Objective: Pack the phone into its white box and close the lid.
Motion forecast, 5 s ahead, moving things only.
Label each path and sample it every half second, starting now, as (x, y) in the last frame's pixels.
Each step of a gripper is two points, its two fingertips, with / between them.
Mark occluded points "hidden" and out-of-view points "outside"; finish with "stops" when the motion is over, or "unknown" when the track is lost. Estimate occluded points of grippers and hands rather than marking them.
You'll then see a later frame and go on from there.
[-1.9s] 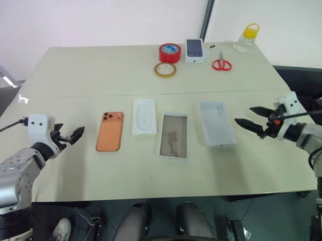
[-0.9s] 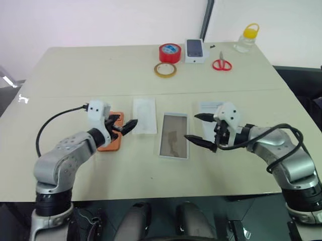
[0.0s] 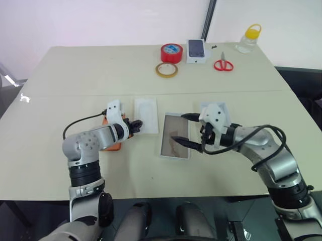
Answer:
white insert tray: (146, 116) (146, 113) (133, 103) (129, 99) (147, 109) (153, 123) (154, 127) stops
white box base with brown interior: (174, 136) (174, 136) (171, 133) (155, 129) stops
left gripper: (142, 122)/(139, 124) (139, 118)/(140, 124) (125, 110)/(126, 116) (122, 106)/(122, 112) (138, 116)/(138, 123) (144, 128)/(145, 135) (146, 121)/(142, 125) (125, 127)/(113, 125) (119, 144)/(107, 136) (118, 148)/(106, 138) (117, 148)/(105, 138)
right gripper: (171, 137)/(181, 116) (172, 174)/(175, 148) (165, 153)/(166, 150) (151, 150)/(151, 147) (164, 143)/(169, 122) (169, 138)/(175, 118) (168, 127)/(173, 113) (152, 126)/(153, 121) (147, 128)/(147, 126) (150, 128)/(150, 125) (143, 124)/(143, 122)

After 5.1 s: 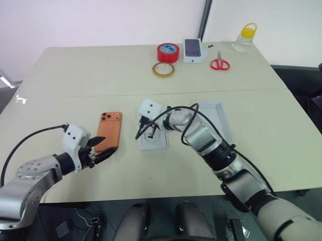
orange phone: (108, 132) (108, 132) (108, 132) (108, 132) (108, 132) (107, 132) (105, 133) (109, 132) (112, 131) (116, 130) (125, 124)
left gripper: (117, 148)/(105, 138) (119, 147)/(107, 138) (119, 145)/(108, 136) (120, 145)/(108, 136) (121, 146)/(109, 137) (103, 130)/(85, 128) (104, 130)/(92, 132) (110, 132)/(103, 134) (115, 132)/(109, 134) (119, 132)/(115, 134) (122, 127)/(119, 129)
right gripper: (140, 124)/(140, 121) (142, 125)/(142, 123) (148, 126)/(148, 123) (146, 128)/(146, 125) (143, 128)/(143, 125) (131, 124)/(131, 122) (116, 136)/(116, 133) (115, 140)/(115, 137) (120, 140)/(120, 137) (125, 140)/(125, 138) (134, 131)/(134, 128)

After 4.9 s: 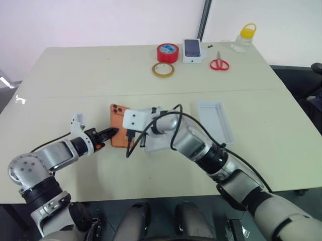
orange phone: (121, 127) (139, 115) (156, 126) (156, 128) (156, 128) (156, 129) (179, 133) (197, 139) (201, 141) (200, 141) (197, 141)
white box base with brown interior: (156, 130) (158, 130) (157, 130) (157, 130) (157, 130) (157, 130) (179, 134) (197, 141) (202, 142) (200, 142) (198, 142)
white box lid with orange phone picture: (215, 124) (217, 125) (217, 125) (217, 125) (217, 125) (217, 125) (221, 125) (227, 125) (229, 126) (228, 125) (226, 125)
left gripper: (119, 129)/(116, 131) (136, 118)/(134, 122) (152, 124)/(149, 127) (153, 124)/(148, 128) (125, 124)/(122, 128) (143, 134)/(141, 135) (166, 139)/(164, 140) (183, 143)/(181, 144) (186, 144)/(185, 145) (175, 144)/(174, 141) (169, 147)/(168, 141)
right gripper: (128, 135)/(128, 133) (157, 114)/(157, 112) (166, 111)/(167, 109) (166, 112)/(167, 110) (172, 117)/(172, 115) (169, 130)/(169, 128) (188, 134)/(188, 132) (206, 145)/(206, 142) (211, 148)/(211, 145) (212, 142)/(218, 136) (215, 138)/(227, 131)

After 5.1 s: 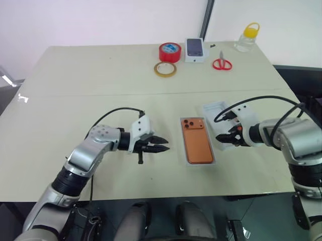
white box lid with orange phone picture: (225, 125) (226, 117) (199, 93) (162, 118) (179, 129) (187, 135) (189, 136) (196, 137) (201, 140) stops
left gripper: (170, 149)/(169, 143) (169, 149)/(168, 143) (154, 129)/(152, 124) (151, 117)/(148, 112) (175, 125)/(172, 119) (179, 128)/(177, 123) (162, 124)/(160, 120) (177, 134)/(176, 132) (184, 140)/(183, 139) (186, 140)/(185, 139) (182, 141)/(181, 139)
right gripper: (216, 138)/(228, 132) (213, 123)/(219, 119) (192, 95)/(194, 95) (159, 112)/(162, 112) (184, 112)/(188, 111) (205, 121)/(209, 119) (208, 130)/(209, 127) (211, 132)/(212, 130) (215, 138)/(216, 135) (216, 142)/(217, 140) (215, 143)/(216, 140)

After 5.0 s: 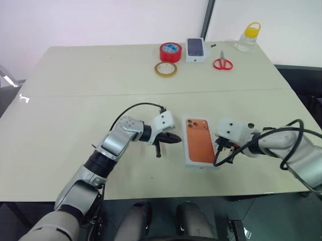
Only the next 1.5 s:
left gripper: (182, 141)/(181, 139) (187, 134)/(186, 133) (188, 119)/(187, 117) (117, 116)/(116, 115)
right gripper: (215, 143)/(216, 140) (211, 154)/(211, 152) (209, 151)/(209, 149) (223, 110)/(224, 109)

